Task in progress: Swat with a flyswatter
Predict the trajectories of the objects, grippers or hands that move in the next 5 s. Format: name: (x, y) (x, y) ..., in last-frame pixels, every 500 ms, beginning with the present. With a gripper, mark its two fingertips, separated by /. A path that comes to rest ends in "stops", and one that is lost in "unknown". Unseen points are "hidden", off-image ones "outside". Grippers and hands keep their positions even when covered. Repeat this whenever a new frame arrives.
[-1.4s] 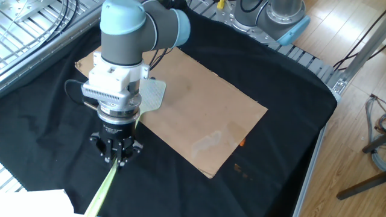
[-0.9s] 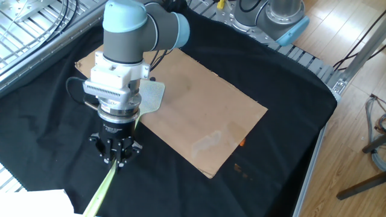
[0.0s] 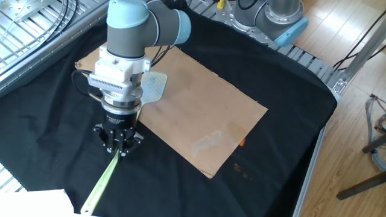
green flyswatter: (128, 134) (131, 131) (133, 127) (141, 108) (154, 109) (157, 116) (160, 124) (161, 128) stops
gripper: (118, 159)/(118, 159) (119, 158)/(118, 158) (122, 152)/(121, 152) (126, 134)/(126, 134) (136, 133)/(135, 133) (142, 140)/(142, 139) (144, 145)/(142, 142) (148, 154)/(136, 142) (149, 153)/(135, 142) (146, 150)/(136, 140) (143, 147)/(134, 138)

